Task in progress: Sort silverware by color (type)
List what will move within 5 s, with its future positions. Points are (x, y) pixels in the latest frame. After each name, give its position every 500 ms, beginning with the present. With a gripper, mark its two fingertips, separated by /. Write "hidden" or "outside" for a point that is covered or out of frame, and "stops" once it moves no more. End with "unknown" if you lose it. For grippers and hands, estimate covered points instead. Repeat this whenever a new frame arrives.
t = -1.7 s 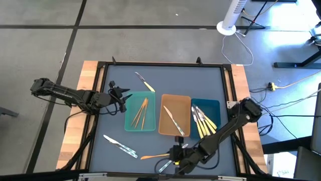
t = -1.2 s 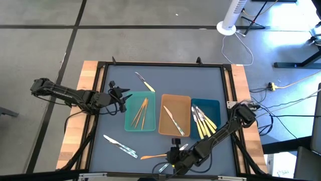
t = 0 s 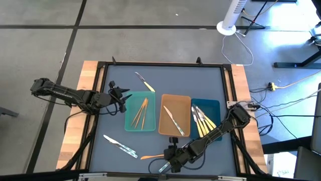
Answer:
wooden knife: (155, 156) (155, 156) (154, 156) (154, 156) (154, 157) (153, 157) (153, 157) (152, 155) (149, 146) (147, 136) (140, 126)
robot's right gripper: (165, 157)/(165, 153) (165, 158)/(165, 154) (165, 156)/(165, 155) (165, 156)/(165, 155) (165, 156)/(165, 155) (164, 156)/(164, 156) (163, 157)/(163, 157) (164, 156)/(164, 156) (164, 154)/(164, 154) (159, 141)/(159, 141) (150, 128)/(150, 128)

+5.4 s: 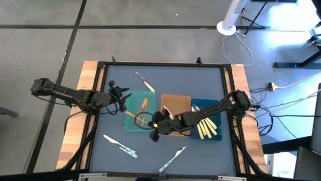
wooden knife: (138, 118) (139, 117) (138, 113) (138, 110) (138, 107) (138, 108) (138, 108) (137, 109) (138, 109) (145, 108) (145, 108)
robot's left gripper: (130, 89)/(132, 94) (129, 88)/(132, 92) (126, 83)/(129, 87) (127, 83)/(129, 88) (127, 84)/(130, 88) (127, 85)/(130, 89) (127, 85)/(130, 89) (127, 85)/(130, 89) (127, 85)/(130, 89) (129, 87)/(131, 92) (127, 87)/(129, 91)
robot's right gripper: (148, 123)/(148, 123) (149, 123)/(149, 123) (149, 118)/(149, 118) (145, 112)/(145, 112) (145, 114)/(145, 114) (145, 115)/(145, 115) (144, 115)/(145, 115) (144, 115)/(145, 115) (144, 116)/(145, 115) (141, 116)/(144, 114) (139, 118)/(142, 116)

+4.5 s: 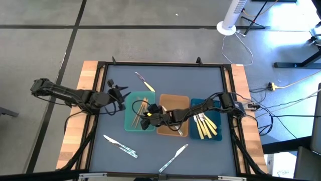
robot's left gripper: (129, 87)/(131, 92) (127, 87)/(129, 91) (124, 87)/(125, 92) (117, 85)/(119, 90) (117, 84)/(118, 89) (117, 84)/(118, 88) (117, 84)/(118, 88) (117, 84)/(118, 88) (116, 83)/(118, 88) (116, 78)/(118, 81) (122, 68)/(125, 72)
robot's right gripper: (140, 116)/(143, 114) (139, 118)/(142, 116) (139, 105)/(141, 102) (142, 83)/(145, 80) (144, 71)/(146, 69) (145, 76)/(148, 74) (146, 84)/(148, 82) (144, 84)/(147, 82) (144, 85)/(146, 82) (142, 77)/(144, 74) (152, 74)/(154, 70)

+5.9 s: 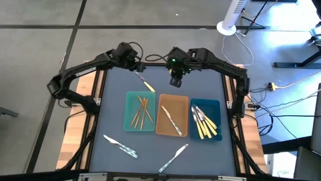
robot's left gripper: (143, 68)/(146, 68) (146, 76)/(149, 76) (144, 80)/(147, 79) (144, 83)/(148, 82) (146, 85)/(149, 84) (145, 85)/(149, 84) (145, 85)/(149, 84) (147, 88)/(151, 87) (146, 86)/(149, 85) (146, 85)/(147, 84) (148, 83)/(149, 83)
robot's right gripper: (172, 75)/(173, 70) (180, 79)/(181, 74) (181, 83)/(183, 79) (178, 82)/(180, 78) stops

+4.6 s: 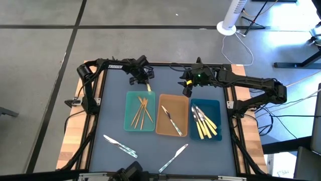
yellow-handled knife: (147, 81) (150, 80) (153, 80) (153, 80) (153, 80) (153, 81) (153, 81) (157, 80) (171, 69) (182, 57) (189, 58)
robot's left gripper: (146, 84)/(147, 84) (149, 83)/(150, 83) (152, 83)/(153, 83) (152, 83)/(153, 83) (152, 84)/(155, 84) (152, 85)/(154, 87) (152, 86)/(153, 86) (156, 83)/(157, 84) (169, 70)/(170, 71) (179, 59)/(180, 60) (186, 62)/(187, 63)
robot's right gripper: (178, 83)/(180, 78) (178, 83)/(180, 78) (178, 83)/(180, 78) (178, 83)/(180, 78) (178, 83)/(180, 78) (178, 82)/(180, 78) (178, 82)/(180, 78) (179, 81)/(181, 77) (187, 73)/(190, 68) (190, 69)/(193, 66) (191, 65)/(195, 63)

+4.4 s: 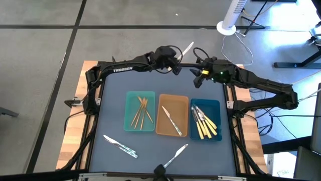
yellow-handled knife: (181, 56) (188, 58) (195, 60) (198, 61) (199, 62) (198, 62) (196, 63) (196, 64) (200, 74) (205, 87) (205, 103)
robot's left gripper: (178, 59)/(179, 60) (185, 61)/(186, 62) (190, 66)/(190, 67) (192, 67)/(193, 68) (193, 67)/(193, 69) (193, 67)/(193, 68) (193, 67)/(193, 69) (191, 66)/(193, 69) (186, 71)/(188, 74) (175, 65)/(176, 69) (157, 58)/(158, 63)
robot's right gripper: (190, 69)/(193, 66) (191, 65)/(195, 63) (192, 66)/(195, 64) (193, 66)/(196, 64) (192, 66)/(196, 65) (193, 65)/(194, 65) (193, 65)/(193, 65) (193, 66)/(193, 66) (199, 76)/(199, 76) (204, 88)/(204, 88) (204, 104)/(204, 104)

